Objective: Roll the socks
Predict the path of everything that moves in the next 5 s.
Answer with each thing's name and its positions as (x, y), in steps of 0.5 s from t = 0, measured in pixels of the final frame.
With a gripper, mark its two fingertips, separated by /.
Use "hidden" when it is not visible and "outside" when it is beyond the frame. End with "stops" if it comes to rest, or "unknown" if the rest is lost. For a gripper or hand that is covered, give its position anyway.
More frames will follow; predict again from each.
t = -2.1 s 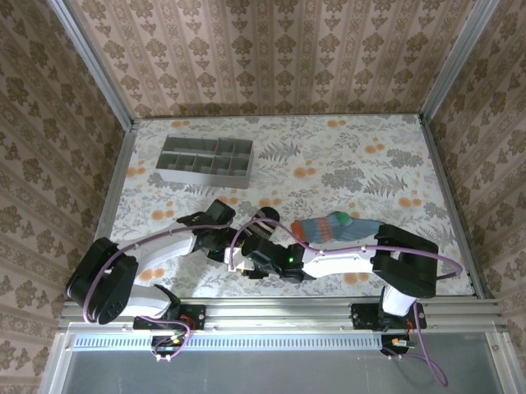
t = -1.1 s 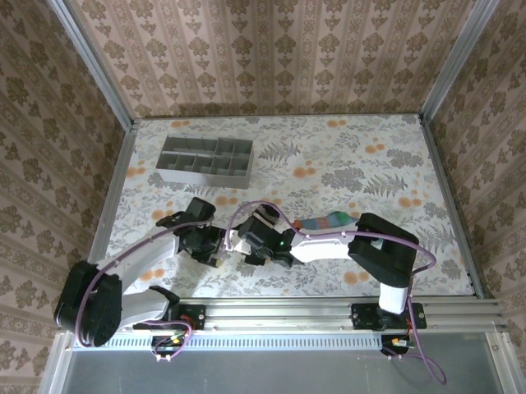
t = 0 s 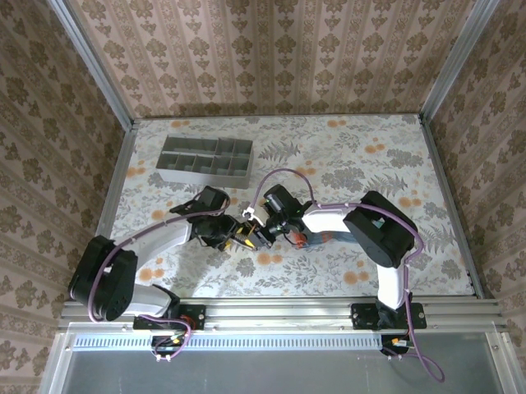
robot's left gripper: (230, 242)/(238, 231) (237, 240)/(240, 236) (237, 246)/(237, 246) (237, 246)/(237, 246) (232, 242)/(233, 242) (215, 239)/(223, 225) (226, 236)/(234, 225) (229, 241)/(239, 230) (235, 240)/(243, 231) (237, 245)/(238, 244) (238, 247)/(239, 246)
robot's right gripper: (250, 241)/(250, 240) (250, 241)/(251, 240) (258, 251)/(264, 237) (252, 254)/(256, 239) (249, 244)/(249, 243) (249, 246)/(249, 245) (251, 245)/(252, 244) (253, 243)/(254, 243) (254, 242)/(255, 242) (262, 261)/(268, 248) (252, 257)/(256, 241)

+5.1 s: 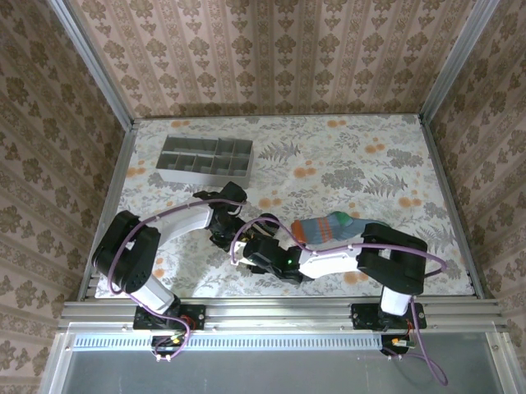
robot's left gripper: (238, 247)/(239, 246) (230, 250)/(239, 239) (223, 240)/(232, 225) (234, 239)/(244, 226) (237, 241)/(247, 229) (242, 242)/(252, 230) (250, 237)/(251, 236) (249, 241)/(251, 239) (249, 241)/(252, 239) (236, 242)/(247, 228) (239, 233)/(249, 218)
robot's right gripper: (250, 255)/(254, 239) (251, 247)/(251, 246) (254, 247)/(254, 246) (256, 245)/(257, 244) (259, 242)/(260, 242) (262, 241)/(263, 241) (261, 242)/(265, 239) (268, 256)/(277, 242) (256, 248)/(262, 236) (259, 240)/(259, 240) (263, 238)/(263, 237)

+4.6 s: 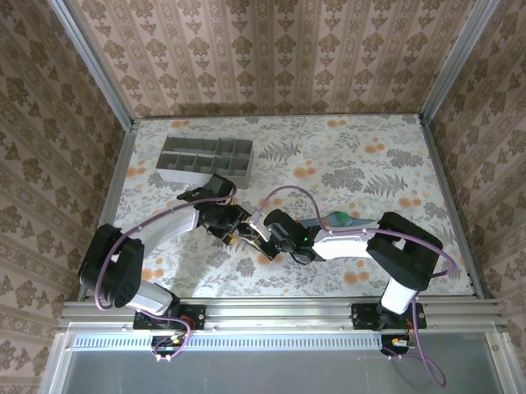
black striped sock: (256, 235) (257, 235) (260, 233) (262, 233) (263, 232) (265, 231) (257, 234) (253, 235) hidden (244, 231) (248, 232)
robot's left gripper: (236, 237)/(247, 222) (240, 234)/(250, 221) (246, 239)/(256, 228) (248, 240)/(259, 229) (249, 238)/(260, 225) (257, 233)/(257, 233) (240, 241)/(241, 240) (242, 242)/(243, 241) (241, 239)/(244, 235) (229, 232)/(240, 217) (234, 233)/(243, 219)
robot's right gripper: (260, 240)/(260, 239) (263, 238)/(264, 237) (266, 236)/(267, 236) (268, 235)/(268, 235) (268, 235)/(268, 235) (266, 235)/(270, 233) (260, 258)/(267, 244) (248, 250)/(257, 236) (248, 239)/(250, 237) (249, 237)/(251, 236) (256, 233)/(257, 233)

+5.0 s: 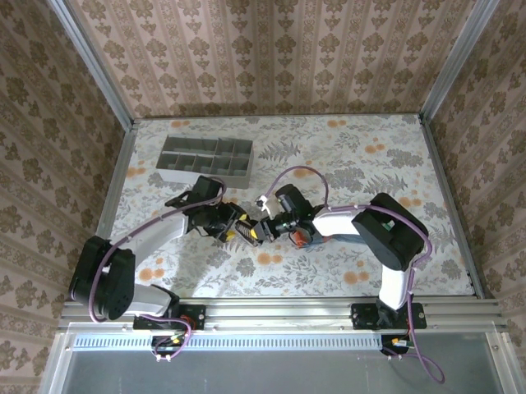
black striped sock: (248, 232) (253, 231) (256, 233) (250, 233) hidden hidden (246, 230) (251, 238) (247, 244) hidden hidden
robot's left gripper: (234, 233)/(243, 219) (241, 235)/(251, 223) (246, 233)/(246, 232) (243, 238)/(244, 237) (237, 238)/(242, 231) (226, 235)/(234, 219) (235, 234)/(245, 218) (245, 232)/(246, 231) (238, 246)/(241, 243) stops
robot's right gripper: (256, 234)/(257, 233) (259, 232)/(260, 231) (266, 242)/(275, 234) (253, 251)/(262, 235) (250, 242)/(254, 236) (250, 238)/(252, 236) (252, 237)/(254, 235) (259, 245)/(267, 239) (250, 256)/(257, 235) (249, 261)/(259, 233) (241, 258)/(248, 236)

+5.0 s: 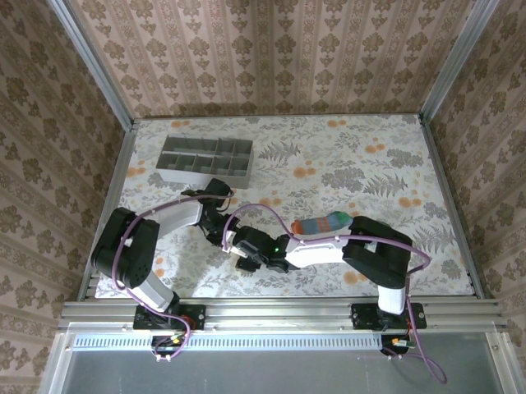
black striped sock: hidden (247, 241) (256, 236) (260, 237) (257, 232) (260, 229) (241, 189) (229, 161) hidden hidden hidden
robot's left gripper: (238, 246)/(240, 243) (228, 238)/(237, 223) (234, 227)/(242, 209) (244, 239)/(252, 218) (247, 241)/(255, 219) (252, 228)/(254, 222) (229, 177)/(231, 173) (218, 147)/(221, 144) (233, 147)/(236, 145) (230, 152)/(234, 151) (235, 159)/(239, 159)
robot's right gripper: (241, 257)/(248, 236) (247, 243)/(249, 240) (258, 237)/(261, 236) (260, 238)/(263, 237) (257, 232)/(260, 231) (255, 228)/(257, 228) (270, 199)/(282, 190) (296, 183)/(312, 173) (303, 186)/(319, 177) (306, 190)/(322, 181) (306, 191)/(323, 183)

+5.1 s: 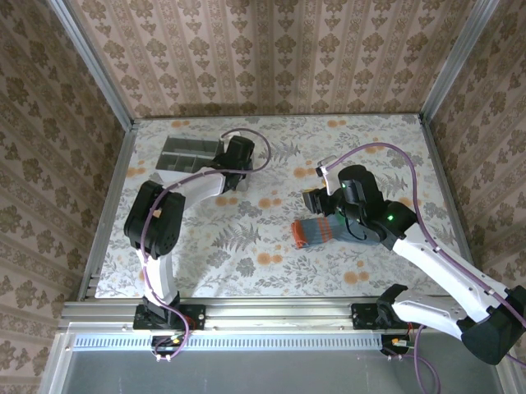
blue, orange and green sock: (339, 229) (339, 229) (339, 229) (339, 229) (339, 229) (339, 229) (339, 229) (334, 226) (314, 217) (281, 209) (275, 209)
robot's left gripper: (235, 160)/(240, 159) (231, 168)/(240, 166) (223, 163)/(236, 157) (233, 162)/(233, 162) (232, 176)/(232, 176) (223, 164)/(234, 156) (264, 168)/(268, 167) (315, 223)/(317, 223) (278, 238)/(280, 238) (256, 229)/(259, 228) (261, 219)/(264, 217)
robot's right gripper: (306, 192)/(323, 183) (304, 196)/(320, 188) (302, 198)/(318, 189) (302, 198)/(317, 190) (302, 201)/(316, 193) (304, 201)/(319, 194) (332, 216)/(347, 219) (347, 223)/(359, 231) (330, 209)/(337, 214) (292, 194)/(298, 197) (273, 190)/(284, 190)

